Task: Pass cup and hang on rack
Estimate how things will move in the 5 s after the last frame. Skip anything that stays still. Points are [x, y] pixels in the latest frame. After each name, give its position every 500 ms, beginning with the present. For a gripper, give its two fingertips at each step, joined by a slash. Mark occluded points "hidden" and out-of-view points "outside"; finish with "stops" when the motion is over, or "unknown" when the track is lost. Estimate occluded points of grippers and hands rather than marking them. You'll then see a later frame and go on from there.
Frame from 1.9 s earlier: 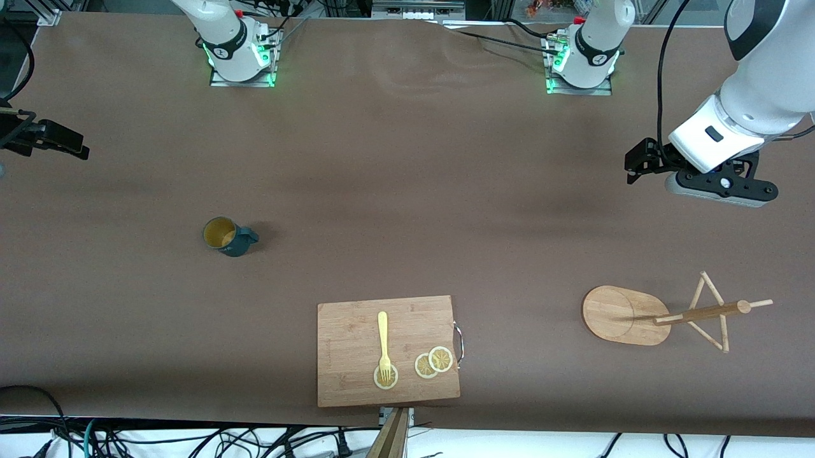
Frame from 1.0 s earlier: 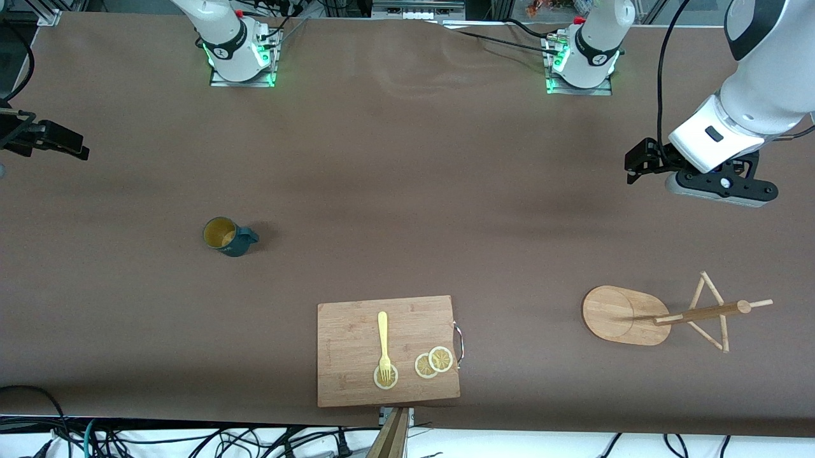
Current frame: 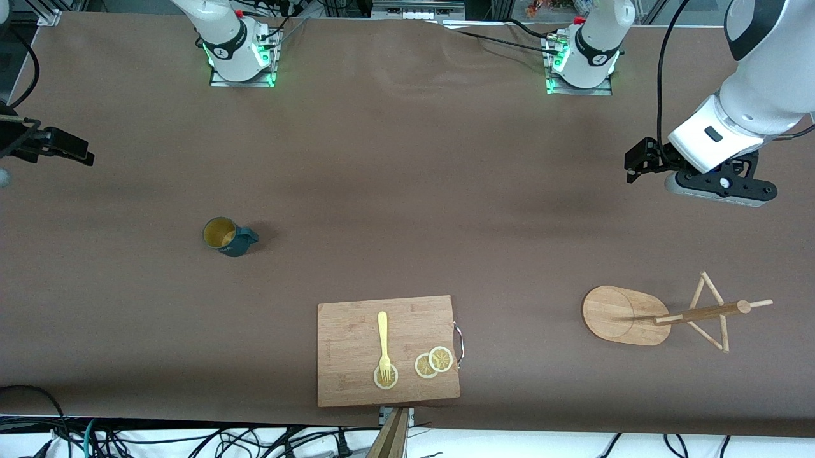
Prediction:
teal mug with yellow interior: [228, 237] [228, 237] [228, 237] [228, 237] [228, 237] [228, 237] [228, 238] [233, 245] [297, 245] [383, 227] [440, 213]
robot's right gripper: [39, 158]/[90, 161] [83, 190]/[129, 190] [135, 229]/[177, 227] [164, 244]/[202, 242] [179, 238]/[214, 237] [187, 236]/[220, 235] [201, 236]/[210, 236] [205, 243]/[207, 243] [268, 244]/[270, 244] [363, 221]/[364, 221] [420, 209]/[422, 209]

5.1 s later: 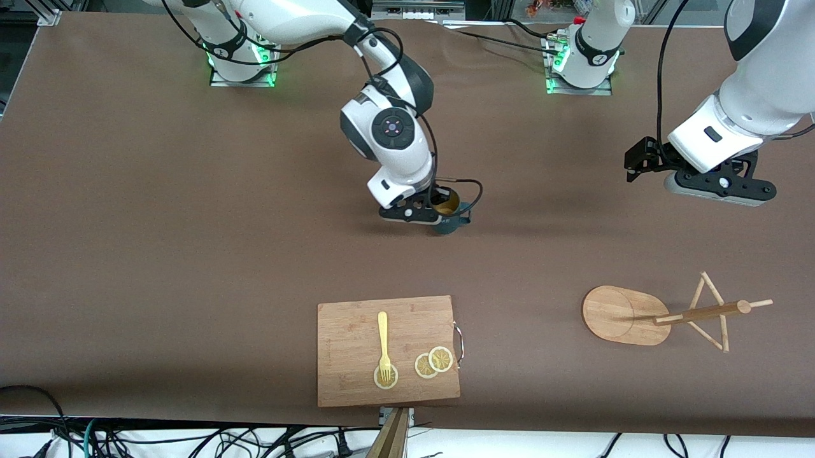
teal mug with yellow interior: [450, 211] [463, 202] stops
robot's left gripper: [631, 176]/[681, 185] [631, 176]/[681, 185] [631, 176]/[681, 185] [631, 176]/[681, 185] [627, 176]/[677, 185] [573, 171]/[616, 185] [538, 165]/[576, 189] [532, 189]/[553, 224] [524, 219]/[524, 256] [500, 213]/[497, 247] [496, 201]/[491, 233]
robot's right gripper: [426, 206]/[427, 206] [444, 195]/[446, 195] [441, 194]/[457, 195] [419, 196]/[457, 197] [348, 214]/[390, 211] [244, 237]/[289, 230] [147, 238]/[194, 236] [64, 224]/[116, 223] [31, 202]/[83, 203] outside/[30, 171] outside/[57, 168]

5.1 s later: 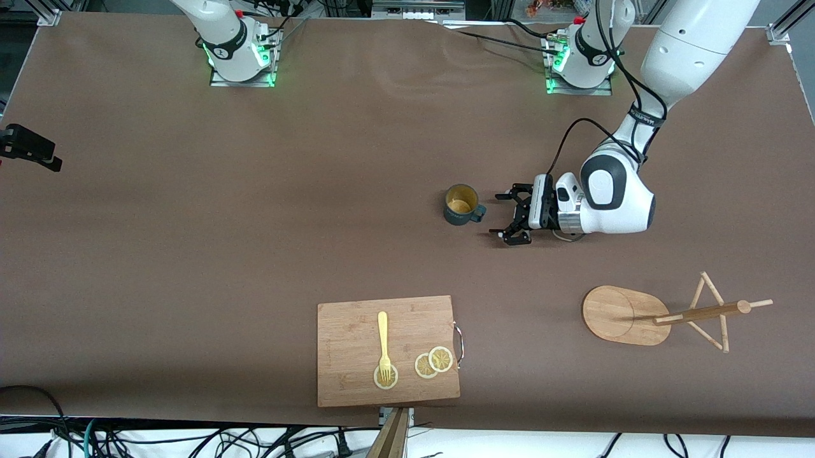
teal mug with yellow interior: [462, 205] [462, 205] [463, 204] [481, 201] [551, 196] [621, 191] [658, 217] [679, 236] [689, 248] [692, 260] [695, 272]
robot's left gripper: [496, 199]/[491, 231] [481, 203]/[479, 224] [477, 207]/[476, 214] [493, 201]/[493, 209] [554, 191]/[552, 199] [637, 183]/[634, 190] [672, 205]/[668, 209] [697, 221]/[691, 223] [707, 233]/[700, 234] [710, 247]/[703, 247] [717, 260]/[710, 258]

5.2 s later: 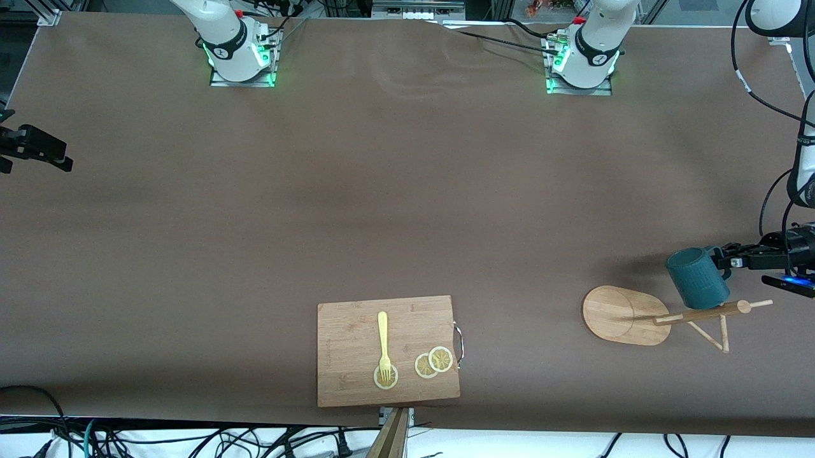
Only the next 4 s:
robot's left gripper: [717, 263]/[709, 261] [718, 267]/[711, 264] [735, 266]/[713, 259] [729, 241]/[733, 240] [709, 222]/[747, 232] [651, 211]/[699, 227] [633, 204]/[683, 216] [648, 223]/[699, 225] [642, 183]/[692, 185]

